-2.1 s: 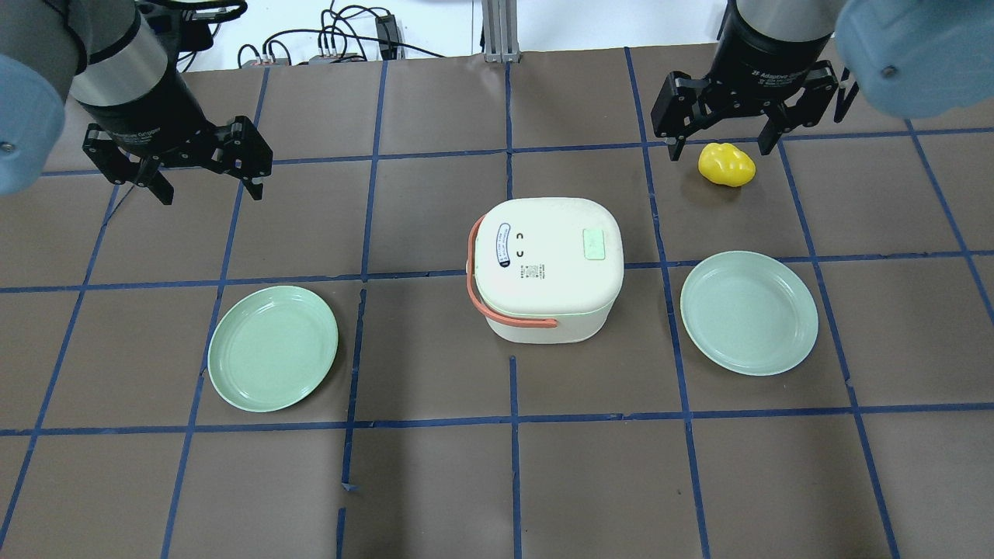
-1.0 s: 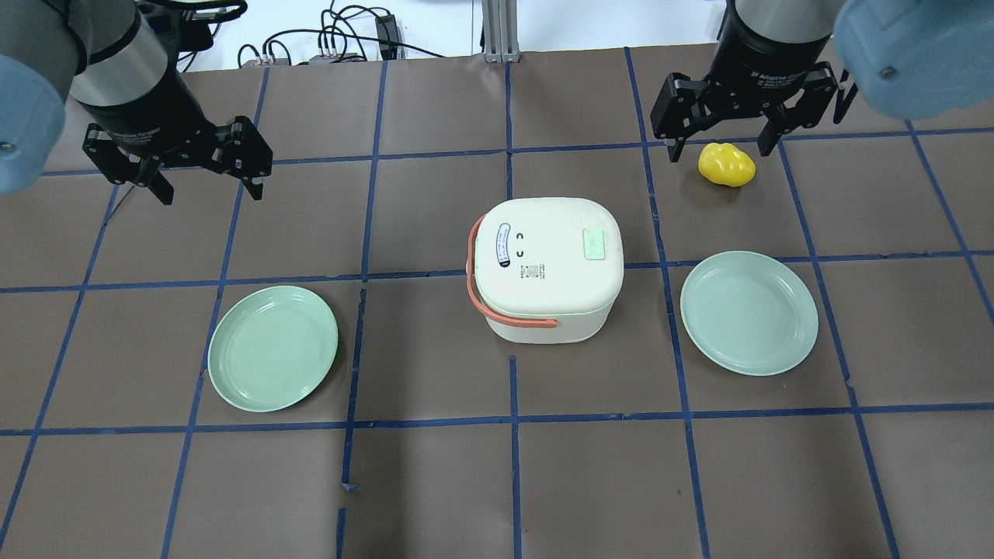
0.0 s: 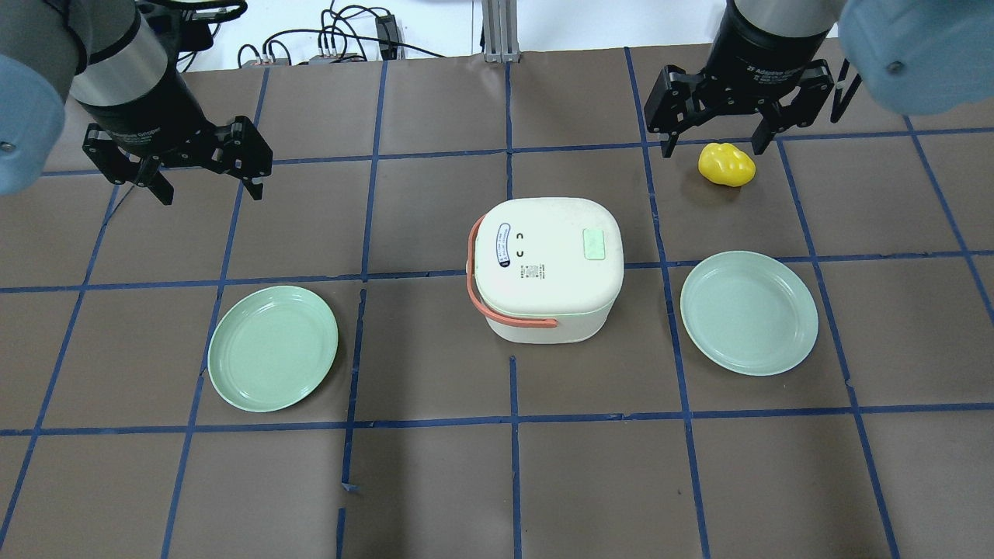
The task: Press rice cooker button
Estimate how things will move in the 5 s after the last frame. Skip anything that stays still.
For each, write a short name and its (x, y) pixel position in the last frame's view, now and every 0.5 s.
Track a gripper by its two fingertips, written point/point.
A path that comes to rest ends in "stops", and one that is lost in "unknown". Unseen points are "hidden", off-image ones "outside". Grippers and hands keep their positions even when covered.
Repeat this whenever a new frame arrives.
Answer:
robot's right gripper: (669, 149)/(754, 147) (663, 149)/(735, 149) (667, 166)/(679, 166) (633, 179)/(634, 179) (611, 183)/(612, 183) (606, 190)/(606, 190) (598, 195)/(599, 195) (595, 209)/(596, 209) (594, 227)/(594, 227) (595, 245)/(596, 245) (596, 245)/(596, 245)

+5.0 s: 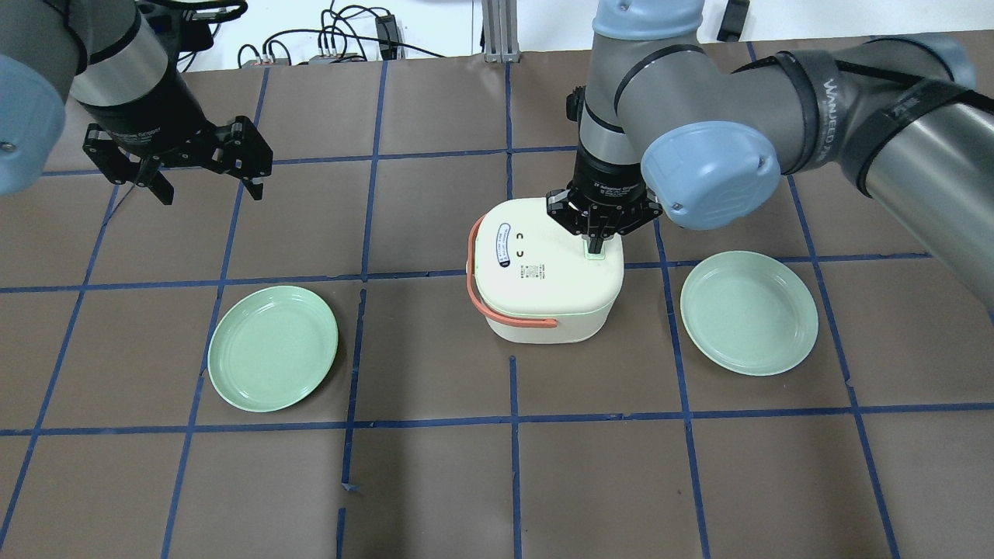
robot's right gripper: (596, 244)/(596, 244) (596, 233)/(597, 233) (595, 235)/(596, 235) (595, 237)/(595, 237) (595, 241)/(595, 241) (593, 224)/(599, 224) (614, 155)/(650, 155) (695, 107)/(782, 108) (698, 129)/(786, 131) (691, 134)/(778, 135) (689, 147)/(777, 148)

